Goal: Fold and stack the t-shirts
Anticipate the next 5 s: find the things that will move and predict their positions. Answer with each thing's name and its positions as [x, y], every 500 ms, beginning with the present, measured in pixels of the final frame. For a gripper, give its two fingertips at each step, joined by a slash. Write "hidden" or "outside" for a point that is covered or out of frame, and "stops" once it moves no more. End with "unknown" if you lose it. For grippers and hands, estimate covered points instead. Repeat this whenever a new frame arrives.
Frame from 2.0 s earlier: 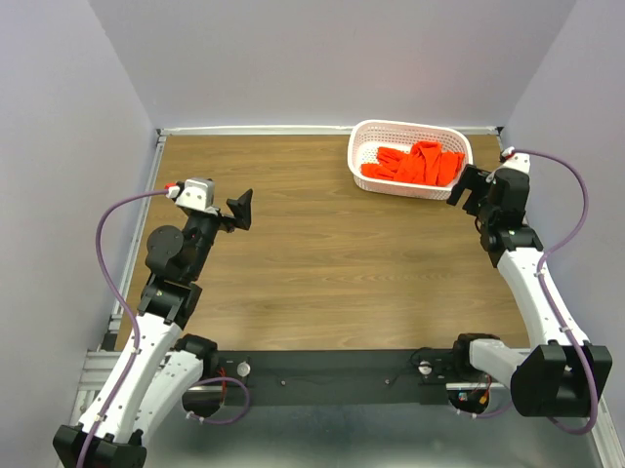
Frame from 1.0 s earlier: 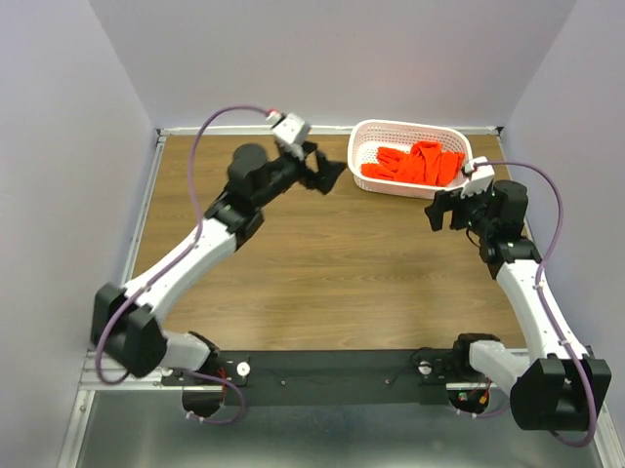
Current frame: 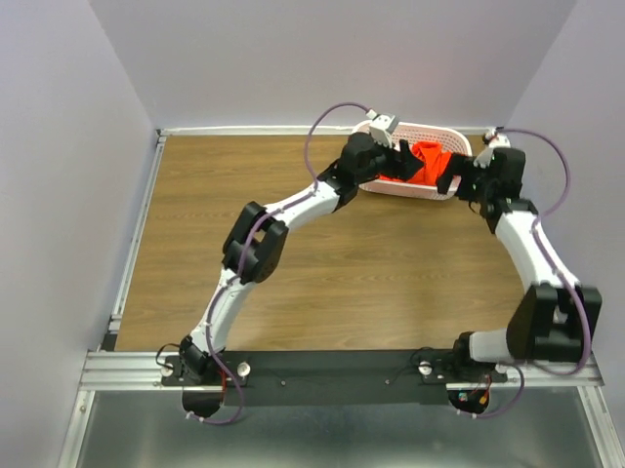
orange t-shirt: [413, 165] [413, 165] [412, 163] [386, 154] [360, 210] [350, 257] stops
white perforated plastic basket: [409, 159] [409, 159] [409, 159] [409, 159] [409, 159] [409, 159] [409, 159] [418, 161] [447, 166] [481, 171] [496, 175]
robot's left gripper: [400, 153]/[419, 160] [304, 107]/[334, 117] [249, 175]/[283, 188] [221, 184]/[258, 193] [205, 185]/[244, 192] [214, 185]/[252, 194] [217, 185]/[255, 195] [219, 185]/[256, 195] [219, 185]/[256, 196] [220, 185]/[257, 196] [237, 185]/[273, 202]
robot's right gripper: [438, 179]/[467, 184] [420, 162]/[440, 166] [423, 155]/[423, 155] [404, 93]/[404, 93] [363, 162]/[363, 161] [381, 206]/[397, 177] [396, 192]/[402, 166] [401, 194]/[402, 194] [420, 186]/[421, 185] [448, 174]/[449, 174] [435, 164]/[464, 157]

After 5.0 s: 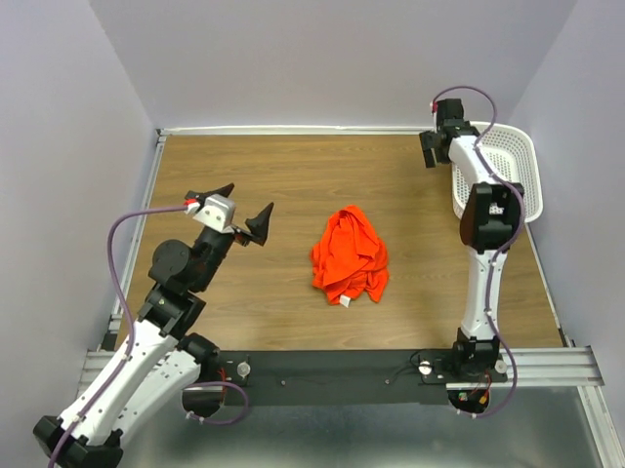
orange t-shirt: [350, 256] [350, 256] [350, 256] [350, 256] [350, 256] [350, 256] [350, 256] [354, 241] [360, 221] [358, 215] [354, 214]
robot's left gripper: [237, 185]/[273, 202] [317, 198]/[341, 211] [370, 204]/[385, 196] [367, 222]/[382, 213] [364, 225]/[379, 216] [360, 228]/[377, 218] [367, 227]/[368, 226] [370, 204]/[370, 204] [368, 124]/[368, 124] [367, 127]/[367, 127] [360, 127]/[360, 127]
robot's right gripper: [435, 164]/[464, 157] [407, 173]/[431, 156] [411, 207]/[435, 194] [416, 207]/[442, 197] [417, 206]/[442, 196] [418, 205]/[444, 196] [419, 204]/[445, 194] [420, 203]/[446, 193] [409, 217]/[429, 200] [383, 243]/[387, 220] [364, 223]/[364, 206]

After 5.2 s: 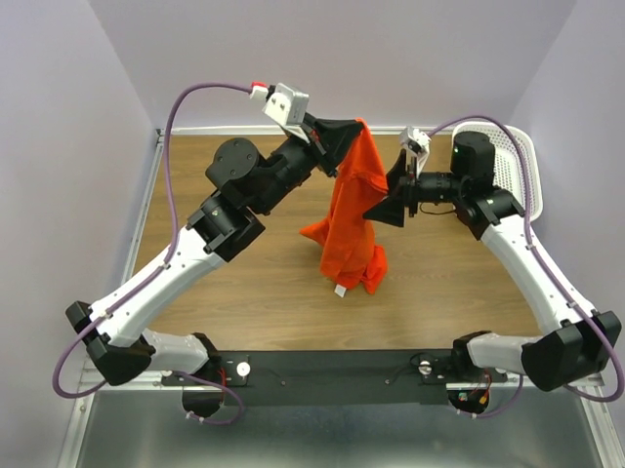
orange t-shirt: [353, 213] [349, 148] [337, 140] [319, 188] [321, 192] [319, 194] [320, 195] [335, 196] [359, 204] [384, 219] [405, 232]
robot's left gripper: [360, 119]/[360, 119] outside [330, 28]/[330, 28] [306, 68]/[306, 68] [322, 101]/[322, 101] [318, 106]/[318, 106] [318, 106]/[318, 106] [321, 105]/[321, 105] [362, 126]/[362, 126] [354, 146]/[376, 150] [349, 228]/[368, 235]
robot's right gripper: [363, 214]/[367, 191] [400, 209]/[423, 187] [395, 229]/[413, 203] [373, 227]/[378, 190] [319, 207]/[322, 182] [344, 200]/[355, 170] [321, 202]/[331, 182] [345, 178]/[345, 178] [437, 159]/[437, 159] [435, 188]/[466, 176] [403, 223]/[421, 206]

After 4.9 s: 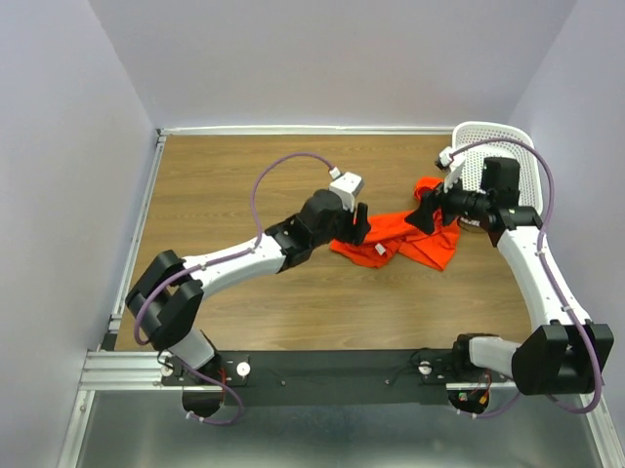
orange t-shirt: [405, 232] [405, 232] [405, 232] [365, 229] [292, 222] [289, 223] [289, 223] [288, 224] [305, 240] [364, 285] [366, 286]
robot's left gripper: [350, 218]/[369, 227] [355, 243]/[370, 242] [358, 239]/[361, 238] [318, 163]/[318, 163] [273, 153]/[290, 150] [233, 170]/[259, 163] [212, 188]/[243, 191] [199, 191]/[231, 191] [200, 191]/[232, 191] [248, 203]/[271, 208] [310, 255]/[327, 263]
robot's right gripper: [406, 218]/[425, 200] [401, 234]/[417, 219] [401, 235]/[417, 219] [401, 234]/[417, 219] [396, 243]/[411, 226] [369, 270]/[376, 249] [312, 257]/[320, 236] [299, 250]/[305, 241] [334, 235]/[334, 235] [395, 283]/[397, 276] [400, 275]/[400, 275]

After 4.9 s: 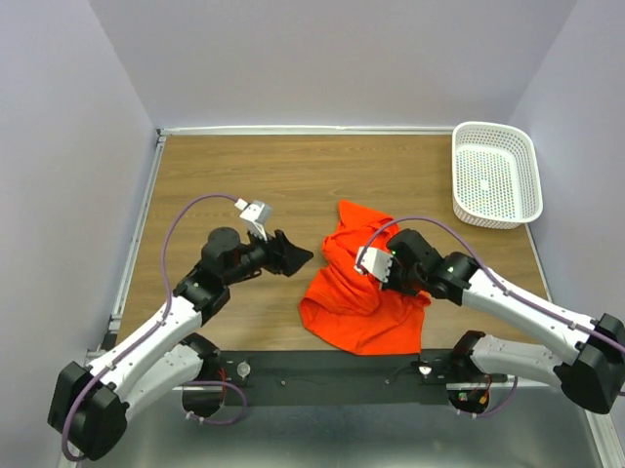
orange t-shirt: [366, 286] [366, 286] [368, 286] [369, 286] [344, 255] [335, 243] [332, 239] [334, 237] [343, 230] stops
robot's left gripper: [296, 246]/[313, 253] [364, 277]/[383, 285] [368, 301]/[387, 310] [366, 298]/[366, 298] [261, 179]/[261, 179] [241, 150]/[263, 146] [296, 267]/[312, 266] [336, 277]/[354, 279] [343, 294]/[359, 296] [319, 284]/[340, 285] [272, 242]/[296, 238]
robot's right gripper: [396, 279]/[396, 279] [410, 263]/[410, 263] [422, 251]/[422, 251] [424, 249]/[424, 249] [452, 239]/[452, 239] [441, 258]/[469, 236] [366, 217]/[382, 200] [361, 203]/[374, 193] [415, 130]/[415, 130] [402, 180]/[426, 162] [427, 252]/[445, 235]

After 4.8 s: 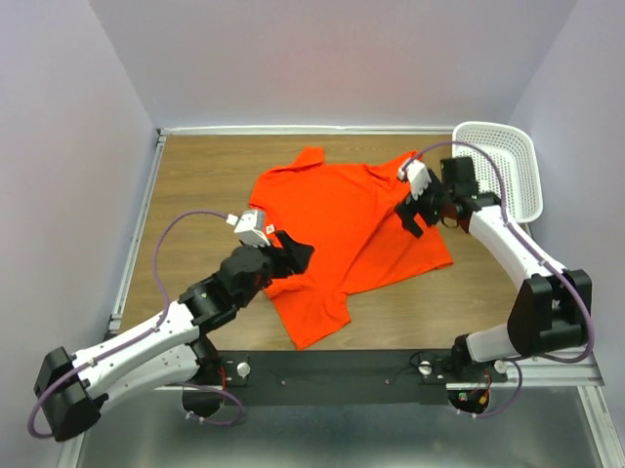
orange t-shirt: [342, 232] [342, 232] [341, 232] [340, 233] [339, 234] [340, 234] [345, 235] [350, 236] stops
robot's left gripper: [289, 250]/[312, 248] [279, 251]/[302, 248] [280, 254]/[301, 252] [282, 250]/[303, 249] [279, 251]/[300, 249] [278, 260]/[298, 259] [279, 261]/[298, 259] [279, 260]/[299, 259] [276, 252]/[298, 249] [292, 260]/[306, 258] [256, 270]/[269, 263]
robot's right gripper: [404, 225]/[423, 203] [440, 264]/[459, 250] [445, 263]/[445, 263] [399, 269]/[402, 243] [388, 282]/[397, 260] [364, 269]/[374, 252] [368, 267]/[369, 266] [435, 267]/[435, 267] [455, 274]/[469, 242] [396, 271]/[412, 248] [391, 266]/[407, 244]

